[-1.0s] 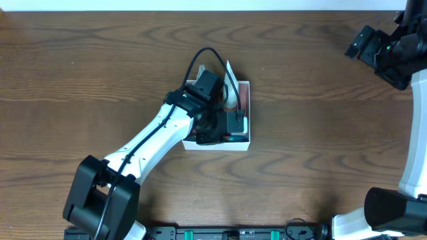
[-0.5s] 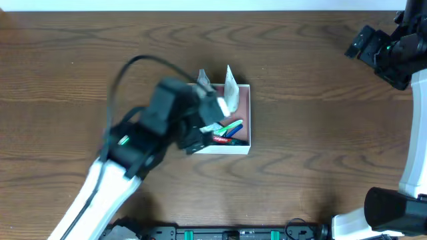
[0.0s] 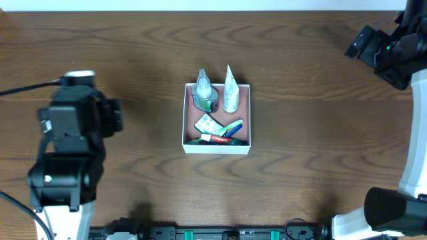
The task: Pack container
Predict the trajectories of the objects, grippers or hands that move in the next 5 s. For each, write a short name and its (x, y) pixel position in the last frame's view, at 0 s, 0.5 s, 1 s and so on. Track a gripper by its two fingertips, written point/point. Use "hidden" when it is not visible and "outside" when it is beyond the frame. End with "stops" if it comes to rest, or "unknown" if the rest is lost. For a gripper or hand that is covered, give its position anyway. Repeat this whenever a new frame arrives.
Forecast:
robot's left gripper: (56, 106)/(103, 100) (54, 110)/(97, 97) (58, 109)/(100, 97) (58, 110)/(100, 97) (58, 109)/(100, 97) (58, 109)/(100, 97) (58, 109)/(100, 97) (59, 118)/(100, 106) (53, 158)/(92, 140) (77, 161)/(115, 147) (97, 174)/(131, 160)
robot's right gripper: (351, 50)/(384, 72) (351, 50)/(384, 72) (345, 51)/(382, 70) (347, 78)/(392, 85) (323, 141)/(360, 145) (317, 147)/(352, 151) stops

